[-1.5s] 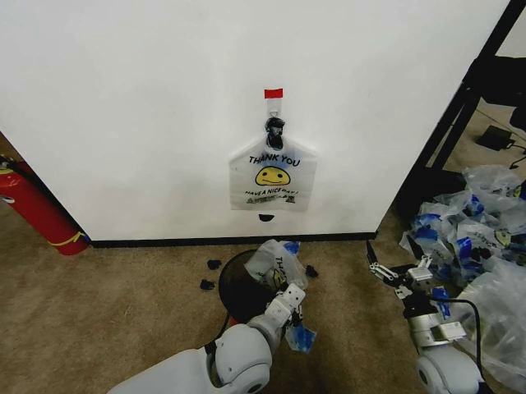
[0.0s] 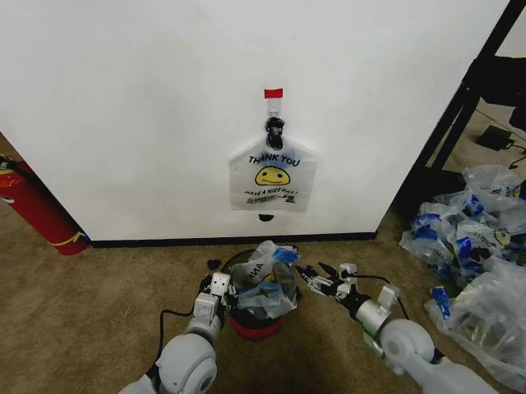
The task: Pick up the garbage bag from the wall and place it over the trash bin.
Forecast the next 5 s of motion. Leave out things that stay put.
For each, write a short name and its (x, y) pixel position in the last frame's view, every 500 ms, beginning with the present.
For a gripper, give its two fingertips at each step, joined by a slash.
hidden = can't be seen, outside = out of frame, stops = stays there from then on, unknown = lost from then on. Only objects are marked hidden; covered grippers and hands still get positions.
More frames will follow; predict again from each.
translucent plastic bag with blue tape: (265, 281) (265, 281) (266, 281) (267, 280) (269, 280) (279, 277) (286, 274) (290, 270) (290, 268) (286, 269) (282, 271)
black and red trash bin: (256, 292) (256, 292) (256, 292) (256, 292) (255, 292) (280, 287) (298, 283) (302, 275) (298, 270) (294, 269) (290, 272)
robot's left gripper: (231, 276)/(231, 276) (231, 277)/(231, 277) (232, 277)/(233, 277) (234, 277)/(234, 277) (236, 274)/(236, 274) (232, 271)/(232, 271) (223, 266)/(223, 266) (221, 267)/(227, 270) (266, 251)/(283, 275) (272, 257)/(291, 285) (283, 263)/(292, 275)
robot's right gripper: (317, 263)/(298, 266) (299, 273)/(279, 274) (300, 280)/(277, 279) (290, 285)/(278, 284) (286, 278)/(285, 278) (310, 273)/(309, 273) (331, 269)/(331, 269) (337, 261)/(336, 261) (332, 250)/(331, 250) (321, 241)/(320, 241) (321, 244)/(320, 244)

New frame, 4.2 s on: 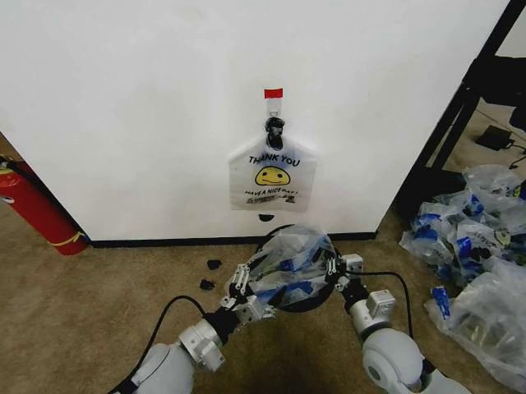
translucent plastic bag with blue tape: (289, 268) (284, 270) (281, 272) (279, 271) (278, 270) (275, 272) (276, 275) (275, 281) (276, 282) (279, 277) (279, 272)
black and red trash bin: (297, 268) (292, 270) (289, 273) (288, 272) (287, 271) (284, 273) (284, 274) (286, 277) (286, 277) (287, 274) (286, 271)
robot's left gripper: (265, 258)/(285, 289) (276, 257)/(292, 279) (286, 269)/(289, 274) (287, 272)/(288, 274) (284, 266)/(295, 284) (284, 266)/(290, 275) (282, 262)/(282, 262) (255, 236)/(255, 236) (242, 229)/(242, 229) (277, 256)/(285, 269) (278, 255)/(294, 284)
robot's right gripper: (326, 242)/(326, 242) (322, 242)/(321, 242) (319, 244)/(319, 244) (318, 243)/(317, 243) (316, 243)/(315, 243) (313, 243)/(313, 243) (315, 244)/(314, 245) (313, 247)/(313, 247) (318, 246)/(317, 247) (316, 244)/(315, 245) (317, 242)/(316, 242)

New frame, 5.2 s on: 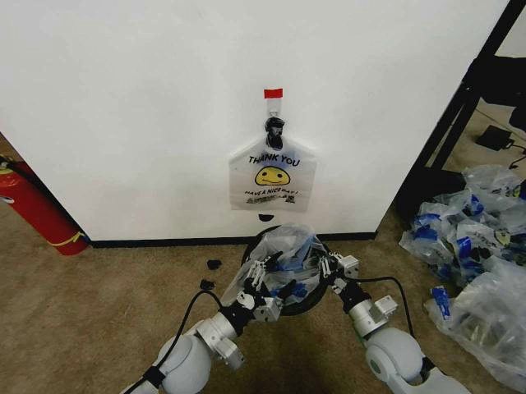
translucent plastic bag with blue tape: (279, 270) (277, 270) (278, 272) (279, 274) (281, 276) (283, 266) (287, 252) (298, 243) (291, 245) (283, 247) (277, 248)
black and red trash bin: (285, 270) (284, 271) (287, 277) (291, 284) (295, 290) (294, 279) (294, 263) (302, 252) (297, 253) (293, 253) (290, 254)
robot's left gripper: (280, 254)/(293, 280) (279, 254)/(285, 264) (275, 252)/(275, 252) (248, 235)/(248, 235) (236, 238)/(236, 238) (238, 241)/(238, 242) (223, 229)/(233, 235) (197, 217)/(227, 217) (261, 241)/(295, 269) (253, 252)/(269, 267) (261, 262)/(262, 262)
robot's right gripper: (315, 241)/(315, 241) (313, 241)/(312, 241) (315, 243)/(315, 243) (315, 251)/(314, 251) (315, 253)/(315, 254) (325, 238)/(325, 238) (330, 236)/(330, 236) (339, 240)/(338, 240) (324, 240)/(323, 240) (321, 235)/(321, 235) (321, 234)/(321, 234)

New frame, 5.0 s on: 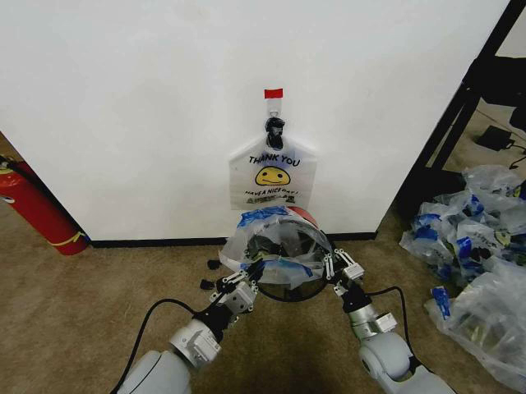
translucent plastic bag with blue tape: (277, 248) (282, 246) (295, 242) (293, 245) (291, 246) (293, 245) (300, 245) (296, 247) (293, 248) stops
black and red trash bin: (290, 254) (293, 255) (300, 245) (295, 248) (290, 247) (293, 245) (302, 244) (295, 248) (290, 250) stops
robot's left gripper: (261, 262)/(262, 262) (272, 264)/(272, 265) (281, 295)/(281, 295) (290, 316)/(290, 316) (259, 281)/(259, 281) (258, 286)/(258, 287) (257, 311)/(258, 336) (258, 241)/(291, 264) (250, 238)/(268, 247) (263, 243)/(263, 244) (249, 235)/(250, 235)
robot's right gripper: (321, 234)/(321, 234) (327, 234)/(327, 234) (337, 228)/(337, 228) (334, 226)/(334, 226) (327, 235)/(327, 235) (330, 232)/(329, 232) (338, 229)/(337, 229) (328, 229)/(327, 229) stops

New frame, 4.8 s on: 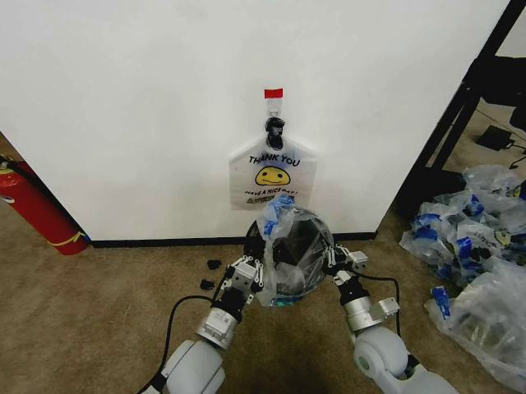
translucent plastic bag with blue tape: (292, 250) (293, 253) (293, 255) (294, 257) (292, 256) (291, 255) (291, 253) (290, 251) (293, 246) (300, 238) (305, 231)
black and red trash bin: (288, 252) (290, 253) (292, 254) (293, 254) (292, 253) (292, 251) (292, 249) (292, 248) (296, 243) (302, 236) (307, 230)
robot's left gripper: (261, 241)/(261, 241) (233, 232)/(233, 232) (247, 229)/(250, 230) (241, 228)/(264, 236) (238, 230)/(266, 242) (245, 232)/(255, 236) (247, 230)/(247, 230) (242, 222)/(242, 222) (245, 225)/(245, 225) (229, 210)/(237, 216) (209, 220)/(237, 225)
robot's right gripper: (324, 229)/(324, 229) (331, 228)/(331, 228) (331, 230)/(330, 230) (328, 231)/(328, 231) (327, 230)/(327, 230) (328, 228)/(327, 228) (330, 228)/(330, 229) (330, 229)/(330, 229) (324, 229)/(324, 229) (331, 226)/(330, 226) (348, 226)/(347, 226)

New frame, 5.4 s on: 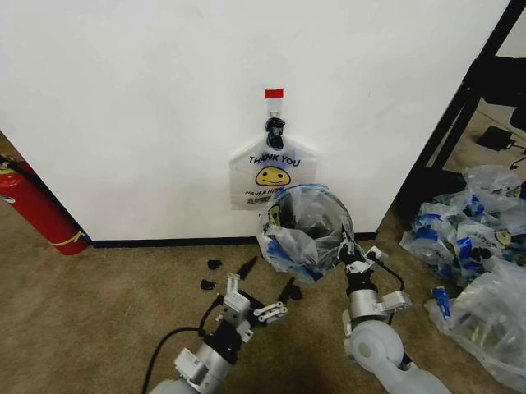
translucent plastic bag with blue tape: (305, 231) (293, 225) (292, 224) (292, 225) (291, 225) (291, 226) (292, 225) (293, 223) (295, 222) (290, 223) (287, 222)
black and red trash bin: (307, 230) (296, 225) (295, 224) (296, 224) (296, 224) (295, 225) (296, 224) (298, 222) (300, 221) (293, 224) (290, 224)
robot's left gripper: (260, 261)/(292, 277) (272, 262)/(296, 266) (269, 260)/(287, 262) (275, 260)/(282, 260) (266, 263)/(284, 263) (271, 264)/(288, 261) (270, 263)/(281, 261) (275, 261)/(276, 261) (274, 265)/(274, 265) (265, 268)/(265, 268) (245, 264)/(245, 264)
robot's right gripper: (346, 225)/(346, 225) (334, 217)/(333, 217) (333, 215)/(333, 215) (334, 216)/(334, 216) (333, 216)/(332, 216) (333, 215)/(332, 215) (332, 216)/(332, 216) (333, 217)/(333, 216) (340, 213)/(340, 213) (332, 218)/(332, 218) (329, 223)/(328, 223)

